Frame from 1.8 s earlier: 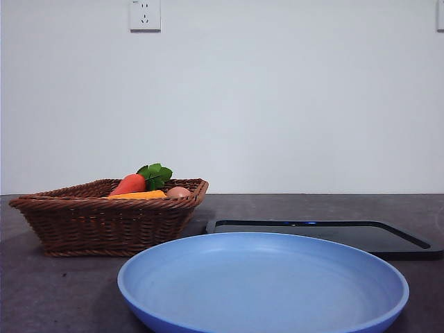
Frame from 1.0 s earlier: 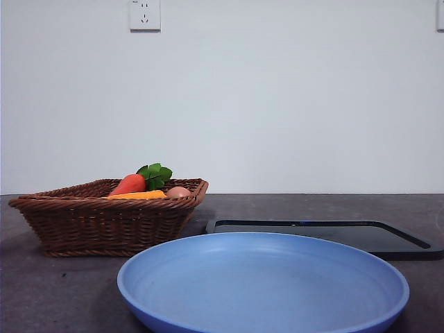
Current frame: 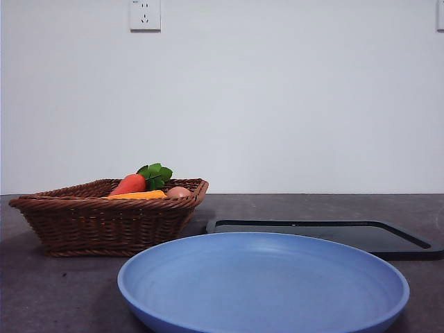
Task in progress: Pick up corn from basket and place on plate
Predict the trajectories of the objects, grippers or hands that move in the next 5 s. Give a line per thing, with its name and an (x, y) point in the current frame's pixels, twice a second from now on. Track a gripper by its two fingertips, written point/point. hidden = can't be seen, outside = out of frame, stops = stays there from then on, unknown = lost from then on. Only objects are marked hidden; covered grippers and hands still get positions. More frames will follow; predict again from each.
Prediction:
blue plate: (263, 287) (263, 287) (263, 287) (263, 283) (290, 172) (316, 96) (326, 90) (326, 91) (283, 146) (239, 138) (242, 149)
orange-yellow corn cob: (129, 206) (129, 206) (129, 206) (129, 206) (129, 206) (129, 206) (126, 206) (113, 197) (137, 56) (208, 109) (220, 126)
left gripper: outside outside outside outside (55, 101)/(94, 80) (99, 164)/(134, 157) (109, 209)/(142, 209) (105, 200)/(131, 204) (138, 71)/(168, 57) (206, 119)/(243, 113) (214, 127)/(256, 116)
right gripper: outside (414, 121)/(443, 141) (360, 229)/(397, 245) (346, 266)/(367, 275) (371, 156)/(381, 163) (404, 81)/(413, 90) (416, 75)/(424, 83) (415, 75)/(423, 83) (359, 134)/(367, 142) (322, 137)/(330, 144) (323, 144)/(332, 150)

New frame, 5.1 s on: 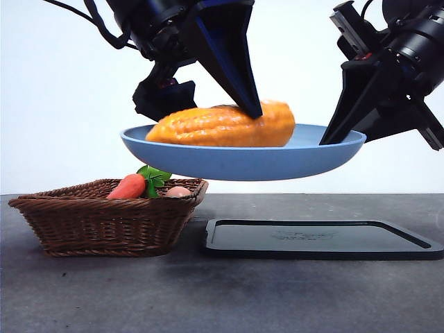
blue plate: (243, 151) (243, 144) (243, 142) (272, 154) (296, 192) (301, 214) (305, 223) stops
orange-yellow corn cob: (222, 128) (222, 121) (253, 123) (282, 144) (301, 187) (305, 210) (308, 217) stops
left gripper: (215, 128)/(258, 117) (212, 118)/(254, 106) (226, 71)/(268, 28) (229, 39)/(271, 2) (229, 33)/(271, 0) (229, 33)/(271, 0) (229, 33)/(271, 0) (228, 34)/(270, 0) (227, 34)/(269, 0) (224, 33)/(266, 0) (230, 21)/(271, 0)
right gripper: (323, 145)/(332, 151) (325, 142)/(334, 150) (325, 142)/(334, 150) (348, 149)/(356, 155) (360, 188)/(367, 194) (363, 210)/(370, 215) (364, 217)/(376, 228) (365, 202)/(386, 217) (393, 124)/(418, 142) outside outside

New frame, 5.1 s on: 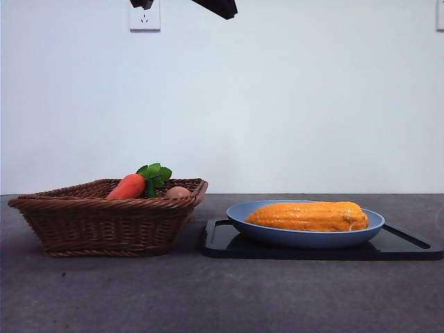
left gripper: (232, 16)/(273, 0) (249, 8)/(289, 0) outside outside outside outside outside outside outside outside outside

